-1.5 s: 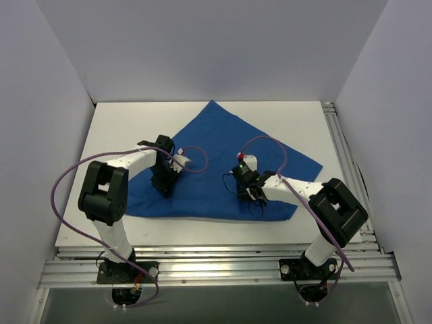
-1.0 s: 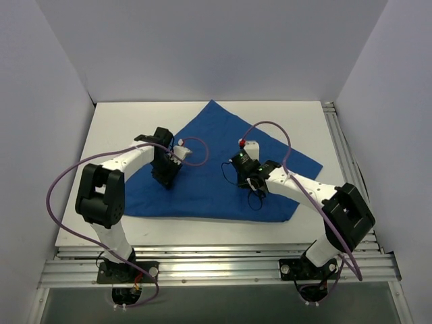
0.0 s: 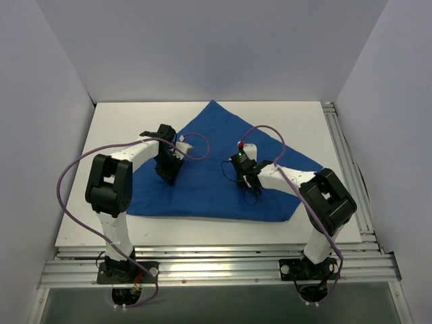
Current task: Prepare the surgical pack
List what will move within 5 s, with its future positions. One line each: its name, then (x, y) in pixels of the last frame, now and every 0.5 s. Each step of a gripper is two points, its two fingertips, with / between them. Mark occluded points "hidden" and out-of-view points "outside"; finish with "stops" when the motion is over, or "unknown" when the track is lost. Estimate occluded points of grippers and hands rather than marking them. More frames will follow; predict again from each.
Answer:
robot's left gripper: (169, 182)/(173, 184) (161, 181)/(165, 184) (160, 201)/(164, 204) (133, 192)/(138, 193) (108, 206)/(113, 206) (92, 199)/(101, 197) (84, 207)/(98, 202) (90, 211)/(103, 207) (91, 212)/(103, 208) (98, 212)/(103, 211) (96, 208)/(106, 205)
robot's right gripper: (243, 183)/(243, 183) (244, 187)/(244, 187) (247, 207)/(247, 207) (258, 186)/(258, 186) (258, 191)/(258, 191) (278, 177)/(278, 177) (274, 185)/(274, 185) (256, 208)/(256, 208) (261, 193)/(261, 193) stops

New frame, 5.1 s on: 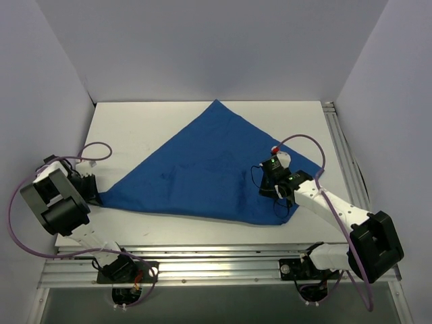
blue surgical drape: (215, 172) (223, 172) (231, 172) (233, 170) (237, 169) (238, 169) (238, 169) (238, 169) (238, 169) (238, 169) (242, 170)
robot's left gripper: (100, 205)/(102, 204) (112, 173)/(113, 173) (181, 153)/(181, 153) (228, 187)/(228, 187) (239, 191)/(239, 192) (242, 201)/(244, 206) (242, 193)/(245, 210) (184, 160)/(194, 173) (170, 173)/(183, 182) stops
robot's right gripper: (262, 192)/(262, 192) (255, 193)/(255, 193) (245, 191)/(245, 191) (238, 189)/(238, 189) (243, 189)/(243, 189) (258, 182)/(258, 182) (263, 176)/(264, 177) (239, 187)/(250, 188) (244, 199)/(252, 200) (251, 199)/(251, 199) (258, 204)/(258, 204)

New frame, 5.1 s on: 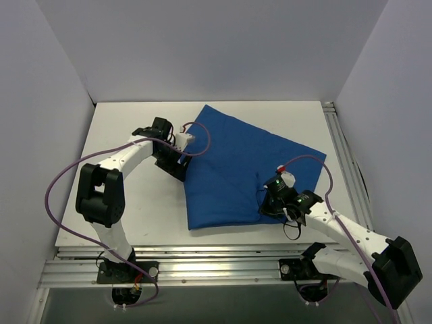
blue surgical drape: (243, 171) (243, 171) (243, 171) (243, 171) (240, 171) (234, 171) (226, 172) (217, 175) (210, 174) (207, 172) (203, 171)
robot's left gripper: (171, 172)/(185, 180) (171, 169)/(185, 177) (170, 168)/(183, 176) (169, 167)/(183, 176) (168, 167)/(182, 176) (164, 166)/(178, 175) (161, 174)/(173, 182) (161, 177)/(171, 183) (166, 174)/(175, 178) (165, 171)/(175, 174) (151, 167)/(165, 171)
robot's right gripper: (260, 211)/(260, 211) (259, 189)/(276, 196) (314, 163)/(329, 175) (313, 159)/(319, 163) (305, 157)/(305, 157) (285, 142)/(285, 142) (245, 142)/(245, 142) (201, 152)/(201, 152) (187, 156)/(187, 156) (176, 169)/(176, 169) (156, 171)/(162, 173)

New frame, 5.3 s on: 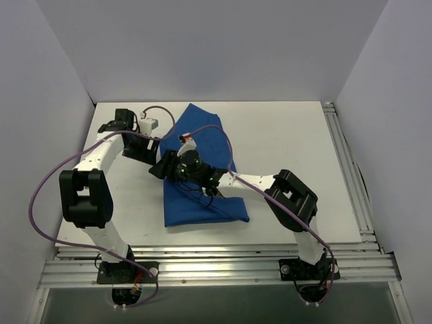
robot's left gripper: (139, 159)/(156, 164) (142, 152)/(161, 158) (160, 170)/(168, 172) (163, 174)/(167, 175) (164, 165)/(164, 165) (161, 174)/(161, 174) (161, 173)/(161, 173) (143, 166)/(153, 168) (158, 145)/(162, 146) (161, 163)/(164, 164) (158, 152)/(161, 153)
robot's right gripper: (151, 170)/(158, 171) (175, 167)/(183, 166) (217, 176)/(225, 176) (223, 179)/(232, 179) (220, 189)/(222, 189) (216, 206)/(216, 206) (217, 208)/(217, 208) (232, 157)/(233, 157) (218, 144)/(218, 144) (217, 153)/(217, 153) (212, 134)/(212, 134)

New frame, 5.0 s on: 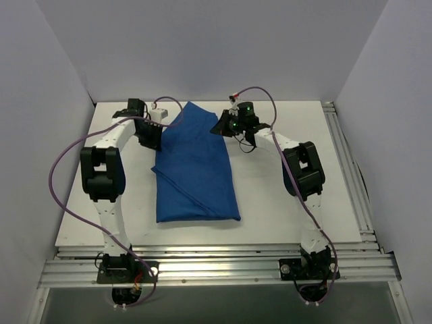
blue surgical drape: (194, 167) (194, 167) (194, 167) (194, 167) (194, 167) (195, 167) (195, 165) (196, 167) (197, 181) (199, 189) (199, 190)
robot's left gripper: (158, 150)/(161, 151) (185, 148)/(188, 149) (183, 153)/(186, 155) (151, 133)/(163, 135) (149, 146)/(161, 147) (159, 147)/(159, 147) (159, 139)/(159, 139) (159, 144)/(159, 144) (159, 155)/(159, 156) (157, 168)/(163, 176) (179, 130)/(189, 145)
robot's right gripper: (211, 131)/(211, 131) (206, 140)/(206, 140) (212, 134)/(212, 134) (216, 127)/(221, 130) (213, 130)/(215, 131) (214, 131)/(214, 131) (218, 125)/(218, 125) (224, 132)/(224, 132) (221, 158)/(221, 158) (226, 182)/(226, 182) (225, 182)/(225, 182)

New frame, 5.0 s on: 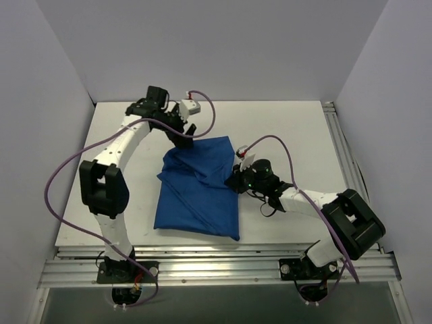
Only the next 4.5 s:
blue surgical drape: (199, 190) (199, 189) (199, 192) (199, 197) (200, 199) (200, 199) (199, 202) (196, 209) (195, 215) (196, 217)
robot's left gripper: (183, 132)/(193, 146) (197, 149)/(197, 150) (191, 153)/(192, 154) (188, 167)/(188, 168) (186, 169)/(187, 170) (186, 169)/(187, 170) (185, 168)/(186, 171) (153, 158)/(162, 173) (140, 171)/(155, 180) (149, 182)/(162, 191)
robot's right gripper: (225, 182)/(225, 182) (225, 182)/(225, 182) (225, 185)/(238, 179) (231, 159)/(247, 151) (223, 149)/(233, 130) (214, 152)/(216, 132) (209, 148)/(209, 148) (193, 216)/(193, 216) (195, 257)/(198, 241) (201, 211)/(220, 194)

